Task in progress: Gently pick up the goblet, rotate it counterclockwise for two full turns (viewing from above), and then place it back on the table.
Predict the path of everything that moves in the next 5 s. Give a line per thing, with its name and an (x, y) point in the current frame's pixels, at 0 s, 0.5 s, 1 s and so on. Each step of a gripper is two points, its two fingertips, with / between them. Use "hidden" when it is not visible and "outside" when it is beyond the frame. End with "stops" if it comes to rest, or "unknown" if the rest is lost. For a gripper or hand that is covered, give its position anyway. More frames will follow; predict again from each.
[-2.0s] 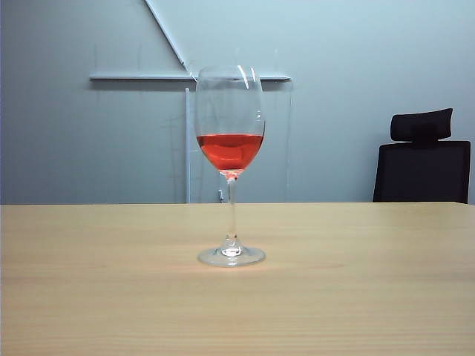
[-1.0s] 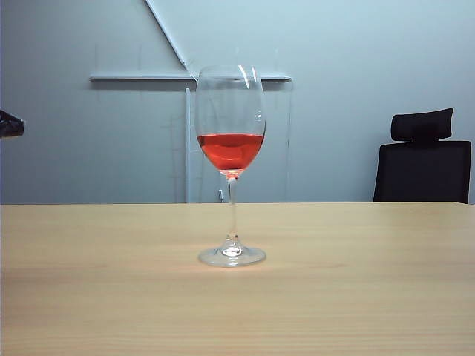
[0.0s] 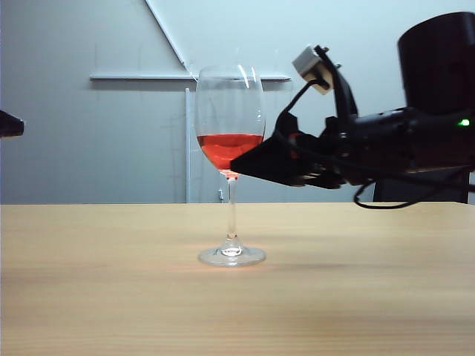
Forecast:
goblet with red liquid: (231, 162) (231, 162) (230, 162) (226, 161) (224, 159) (227, 150) (238, 120) (256, 130) (283, 134) (301, 127) (292, 105)
robot's right gripper: (231, 166)/(266, 171) (211, 180)/(245, 185) (200, 190)/(226, 192) (209, 190)/(220, 191) (213, 190)/(216, 190) (214, 183)/(217, 184) (225, 148)/(228, 149) (245, 160)/(248, 162) (280, 169)/(283, 171) (291, 152)/(295, 153) (280, 131)/(284, 132)

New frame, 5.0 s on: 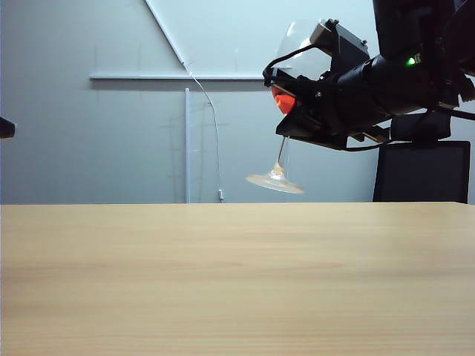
goblet with red liquid: (292, 104) (277, 94) (261, 85) (249, 95) (231, 106) (216, 99) (201, 78) (192, 64) (193, 59) (228, 48) (263, 67)
robot's right gripper: (280, 130)/(283, 132) (262, 120)/(266, 122) (242, 111)/(245, 114) (232, 112)/(235, 116) (214, 120)/(218, 123) (215, 140)/(219, 143) (196, 126)/(198, 130) (179, 77)/(180, 82) (180, 85)/(181, 89) (202, 62)/(204, 65) (246, 86)/(249, 89)

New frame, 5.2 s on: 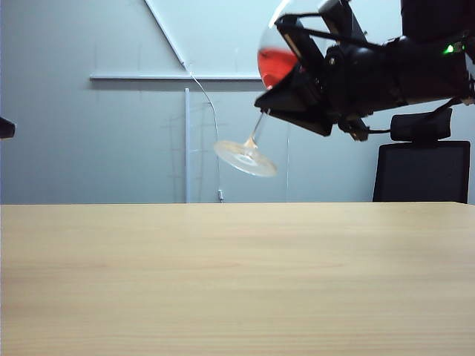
goblet with red liquid: (277, 83) (256, 107) (219, 114) (185, 67) (187, 31) (247, 42) (266, 88) (237, 92) (222, 121) (208, 143) (206, 155)
robot's right gripper: (259, 105)/(262, 108) (245, 128)/(249, 130) (221, 145)/(225, 145) (164, 83)/(166, 85) (168, 38)/(169, 42) (229, 64)/(231, 68) (259, 124)/(263, 126) (218, 114)/(221, 115) (213, 164)/(216, 164) (199, 174)/(202, 175) (196, 189)/(199, 189)

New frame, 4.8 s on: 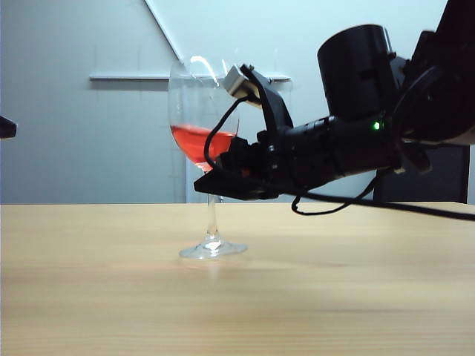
robot's left gripper: (15, 131)/(15, 131) (15, 131)/(15, 131) (15, 131)/(15, 131) (15, 131)/(15, 131) (15, 131)/(15, 131) (15, 131)/(15, 131) outside outside stops
robot's right gripper: (197, 184)/(200, 184) (196, 189)/(199, 189) (201, 193)/(204, 193) (196, 200)/(212, 201) (198, 193)/(217, 195) (218, 198)/(238, 200) (267, 160)/(287, 165) (321, 96)/(321, 96) (349, 88)/(349, 89) (348, 89)/(349, 89) (442, 1)/(442, 1)

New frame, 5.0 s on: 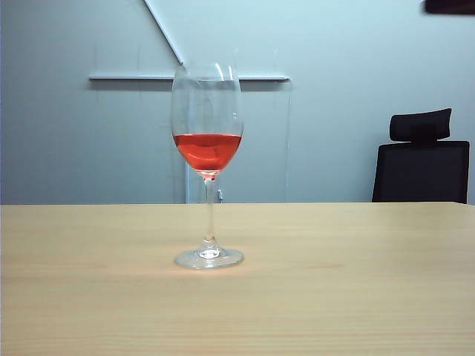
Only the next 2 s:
robot's right gripper: (428, 6)/(428, 6) outside outside outside outside

